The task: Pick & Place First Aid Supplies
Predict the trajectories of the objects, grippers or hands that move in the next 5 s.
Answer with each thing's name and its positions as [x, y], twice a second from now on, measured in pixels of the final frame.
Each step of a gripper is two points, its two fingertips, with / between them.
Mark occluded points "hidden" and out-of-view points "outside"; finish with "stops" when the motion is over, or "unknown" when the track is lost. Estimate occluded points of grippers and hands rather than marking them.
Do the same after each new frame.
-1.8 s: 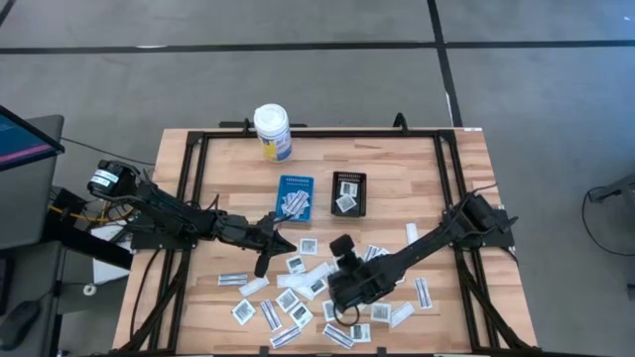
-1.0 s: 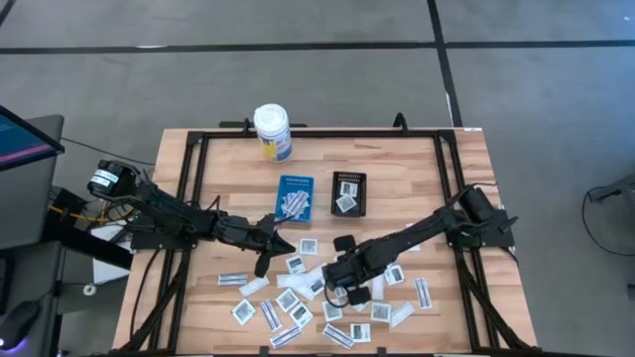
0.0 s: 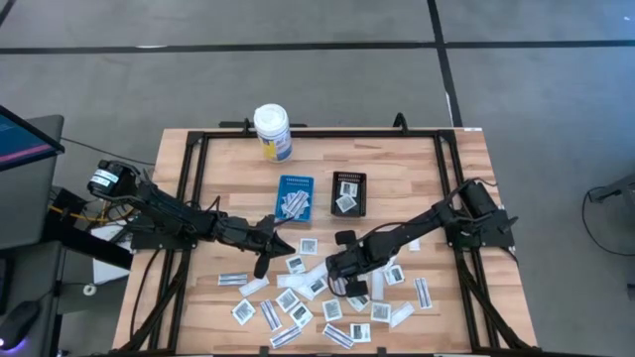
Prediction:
robot's left gripper: [295, 253]/[295, 253] [295, 253]/[295, 253] [294, 253]/[294, 254] [293, 255]/[293, 256] [291, 265]/[291, 265] [253, 275]/[253, 275] [224, 286]/[224, 286] [212, 279]/[215, 281] [211, 281]/[216, 286] [217, 287]/[222, 290] [221, 282]/[225, 286]
robot's right gripper: [341, 264]/[341, 264] [326, 222]/[326, 222] [341, 191]/[341, 190] [338, 199]/[341, 192] [327, 261]/[324, 253] [335, 240]/[333, 231] [322, 252]/[321, 244] [319, 259]/[317, 250] [321, 266]/[319, 257] stops

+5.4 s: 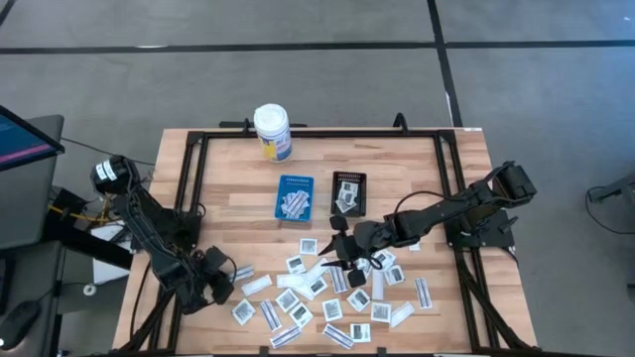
blue-striped bandage: [240, 274] [253, 242] [263, 248] [264, 249] [264, 249] [264, 249] [264, 247] [278, 229] [289, 215] [291, 210] [293, 205]
robot's left gripper: [226, 273]/[228, 275] [241, 243]/[241, 243] [258, 249]/[259, 253] [257, 258]/[257, 262] [255, 253]/[255, 257] [254, 254]/[254, 258] [252, 251]/[252, 254] [273, 249]/[273, 249] [290, 210]/[290, 211] [297, 238]/[298, 243] [265, 304]/[263, 308]

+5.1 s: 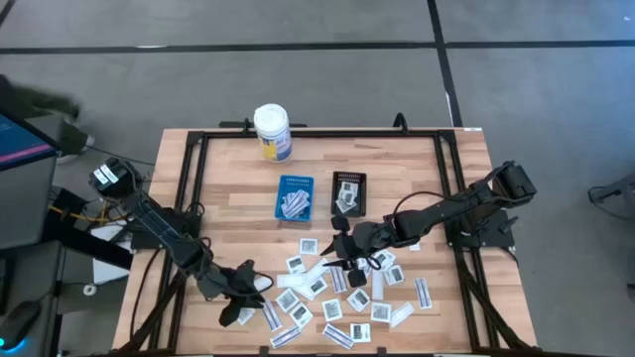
white wrapped bandage: [256, 286] [259, 285] [261, 284] [269, 260] [286, 220] [295, 202] stops
robot's left gripper: [264, 303]/[262, 308] [266, 278]/[266, 283] [267, 274]/[267, 278] [272, 264]/[272, 264] [293, 202]/[293, 202] [294, 187]/[296, 191] [305, 239]/[304, 245] [293, 276]/[292, 282] [295, 270]/[294, 276] [297, 265]/[296, 271] [297, 265]/[296, 271]
robot's right gripper: [323, 265]/[320, 256] [323, 265]/[320, 256] [323, 265]/[320, 256] [323, 265]/[320, 256] [320, 260]/[318, 251] [319, 258]/[317, 249] [313, 266]/[309, 258] [317, 280]/[312, 273] [314, 277]/[310, 270] [314, 273]/[313, 270] [313, 271]/[313, 270]

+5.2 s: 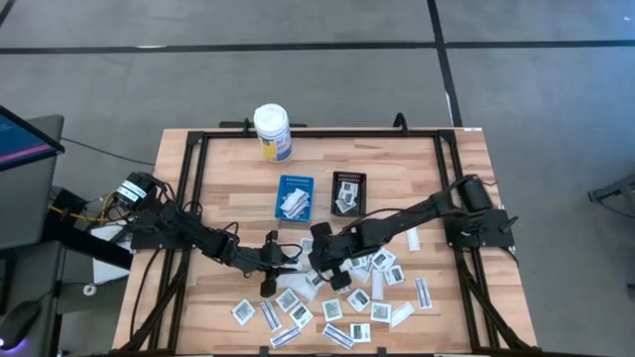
white wrapped bandage: [308, 263] [298, 222] [293, 203] stops
white wrapped bandage: [292, 281] [292, 281] [292, 281] [292, 281] [292, 281] [292, 281] [292, 279] [292, 262] [300, 209] [299, 204] [299, 201]
robot's left gripper: [297, 265]/[296, 271] [298, 263]/[297, 268] [298, 260]/[298, 266] [297, 266]/[297, 271] [288, 279]/[287, 285] [283, 278]/[282, 284] [281, 278]/[281, 281] [288, 264]/[288, 264] [294, 203]/[294, 203] [294, 201]/[296, 204] [282, 285]/[281, 289]
robot's right gripper: [315, 262]/[315, 262] [299, 202]/[299, 202] [295, 210]/[295, 209] [298, 226]/[298, 217] [313, 272]/[311, 264] [312, 272]/[310, 264] [312, 272]/[310, 264] [311, 268]/[309, 260] stops

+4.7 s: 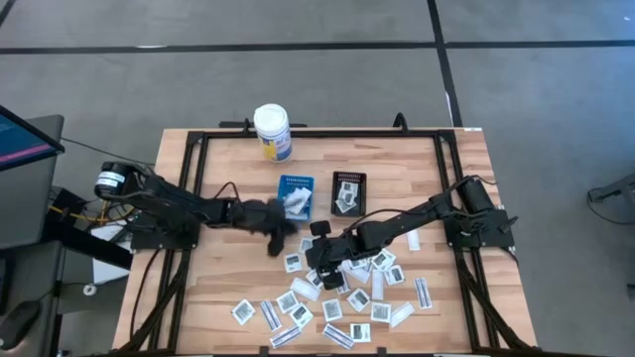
blue-striped bandage: [271, 315] [271, 315] [269, 318] [273, 321] [272, 284] [272, 263] [272, 264] [274, 256] [276, 236] [278, 216] [288, 200]
square wipe packet: [287, 301] [287, 301] [287, 301] [287, 301] [286, 287] [286, 279] [286, 279] [287, 277] [286, 274] stops
robot's left gripper: [298, 230]/[299, 234] [274, 297]/[273, 301] [270, 310]/[268, 314] [268, 310]/[267, 314] [277, 277]/[278, 281] [276, 255]/[277, 259] [274, 254]/[276, 262] [274, 257]/[275, 261] [276, 253]/[276, 253] [275, 216]/[276, 216] [283, 188]/[284, 188]

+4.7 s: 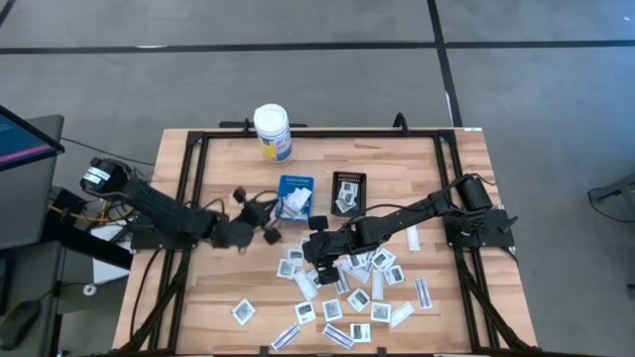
blue-striped bandage: [279, 208] [290, 198] stops
square wipe packet: [286, 269] [286, 269] [286, 269] [286, 269] [288, 269] [289, 267] [290, 265] [291, 264] [295, 263] [305, 266] [305, 266]
robot's left gripper: [279, 200]/[279, 201] [286, 186]/[287, 188] [294, 238]/[295, 243] [281, 272]/[281, 279] [277, 273]/[277, 280] [279, 270]/[280, 277] [282, 261]/[283, 267] stops
robot's right gripper: [305, 258]/[304, 250] [306, 258]/[305, 249] [307, 258]/[306, 249] [299, 267]/[298, 259] [294, 274]/[292, 267] [292, 262]/[291, 255] [293, 264]/[292, 257] [293, 259]/[293, 258] [301, 258]/[301, 258] [310, 255]/[310, 255] [307, 261]/[307, 254]

